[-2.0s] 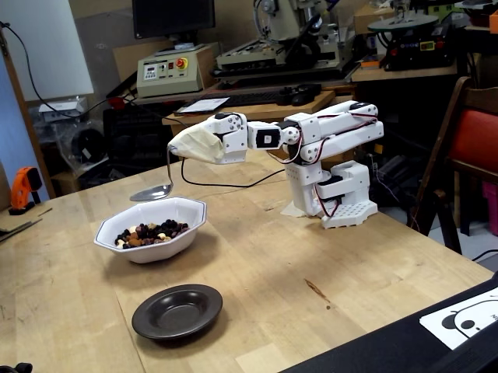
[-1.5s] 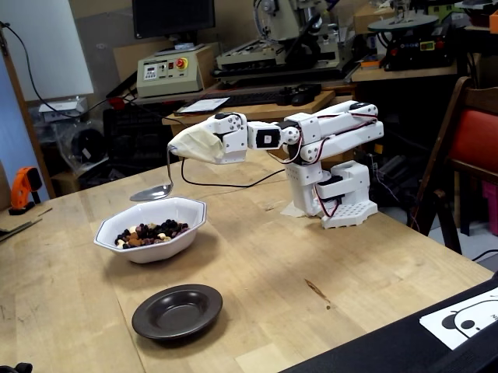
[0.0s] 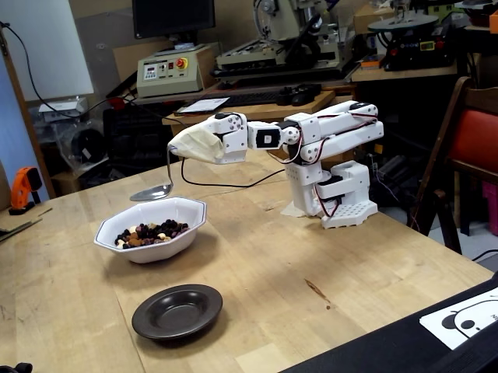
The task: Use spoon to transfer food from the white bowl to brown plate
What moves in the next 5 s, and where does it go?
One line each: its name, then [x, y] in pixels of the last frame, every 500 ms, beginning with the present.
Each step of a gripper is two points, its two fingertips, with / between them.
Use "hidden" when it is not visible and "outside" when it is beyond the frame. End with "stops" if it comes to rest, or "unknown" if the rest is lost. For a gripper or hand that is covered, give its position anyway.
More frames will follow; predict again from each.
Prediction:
bent metal spoon: [159, 183] [159, 183] [156, 175] [153, 166] [150, 157] [156, 190] [163, 203] [171, 210] [166, 199] [162, 192] [159, 185]
white taped gripper: [170, 144]/[173, 151] [170, 144]/[173, 151] [169, 135]/[171, 142] [167, 126]/[170, 133] [166, 117]/[168, 124] [162, 150]/[165, 156] [162, 164]/[166, 170] [166, 172]/[171, 178] [162, 162]/[166, 168] [160, 155]/[164, 161] [157, 147]/[161, 154]

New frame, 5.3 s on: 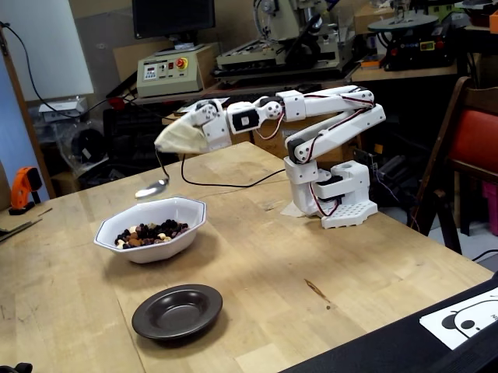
bent metal spoon: [156, 181] [153, 165] [160, 181] [166, 197] [170, 203] [177, 209] [183, 217] [183, 220] stops
white taped gripper: [156, 143]/[160, 149] [154, 128]/[157, 135] [156, 144]/[160, 150] [157, 161]/[162, 166] [161, 169]/[166, 174] [165, 175]/[170, 180] [171, 184]/[176, 189] [174, 190]/[179, 195] stops

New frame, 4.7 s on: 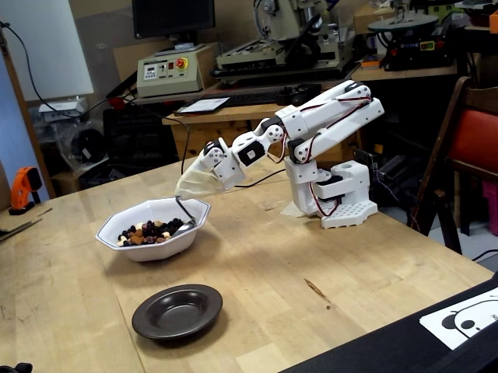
bent metal spoon: [183, 221] [181, 222] [176, 224] [173, 225] [170, 225] [167, 223] [160, 218] [152, 204] [140, 177] [141, 182] [147, 189]
brown almond: hidden hidden hidden hidden hidden [156, 239] [148, 231] [138, 217] [126, 187] [131, 191] [140, 199]
white taped gripper: [175, 193]/[180, 198] [174, 194]/[178, 199] [168, 197]/[173, 203] [165, 200]/[170, 205] [163, 199]/[168, 204] [160, 194]/[165, 200] [156, 185]/[160, 191] [153, 171]/[156, 177] [150, 142]/[153, 149] [155, 144]/[158, 151] [163, 148]/[167, 155]

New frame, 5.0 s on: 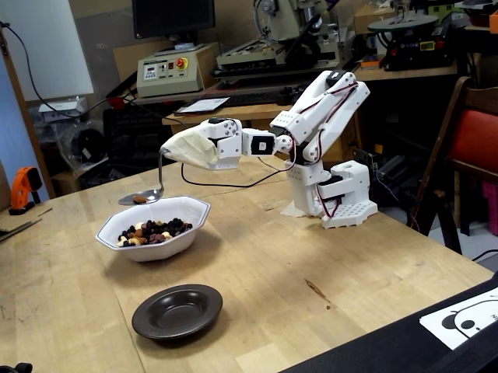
bent metal spoon: [147, 189] [167, 210] [189, 231] [199, 241] [202, 243] [205, 253] [207, 260] [205, 261] [203, 262] [189, 247] [183, 241]
brown almond: [140, 199] [165, 220] [189, 242] [200, 252] [202, 254] [206, 263] [207, 271] [203, 274] [200, 276] [183, 263] [177, 257]
white taped gripper: [163, 148]/[167, 155] [181, 166]/[184, 173] [197, 183]/[202, 191] [203, 194]/[208, 202] [204, 197]/[209, 204] [205, 206]/[211, 213] [205, 214]/[212, 220] [203, 215]/[209, 221] [201, 216]/[207, 222] [189, 200]/[195, 206] [184, 193]/[190, 200]

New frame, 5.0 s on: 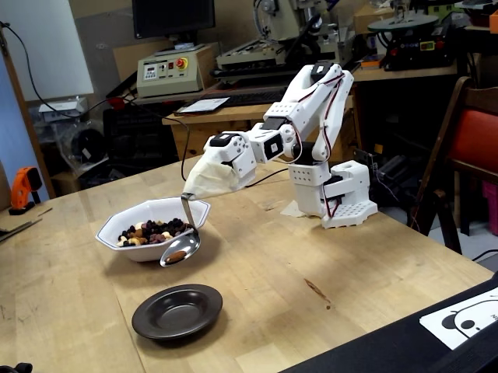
bent metal spoon: [182, 240] [189, 255] [191, 259] [191, 259] [193, 262] [196, 268] [198, 274] [196, 278] [174, 256] [168, 253] [165, 252]
brown almond: [177, 256] [183, 272] [185, 276] [185, 276] [186, 280] [188, 286] [190, 293] [186, 300] [159, 280] [152, 276] [148, 274]
white taped gripper: [184, 192]/[190, 199] [187, 209]/[193, 215] [188, 213]/[194, 219] [188, 213]/[194, 219] [188, 216]/[195, 222] [190, 222]/[197, 228] [192, 228]/[198, 234] [190, 233]/[196, 238] [171, 209]/[177, 215] stops

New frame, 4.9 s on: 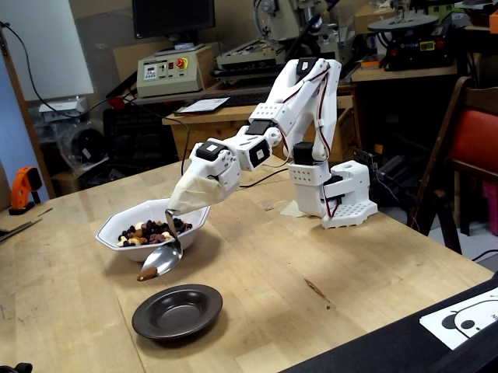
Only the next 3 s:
bent metal spoon: [165, 252] [165, 252] [172, 254] [169, 252] [178, 257] [149, 209] [131, 180]
brown almond: [148, 274] [148, 274] [156, 277] [181, 309] stops
white taped gripper: [169, 207]/[174, 214] [169, 207]/[174, 214] [179, 209]/[184, 216] [179, 209]/[183, 216] [181, 210]/[186, 217] [154, 163]/[159, 171] [138, 135]/[142, 143]

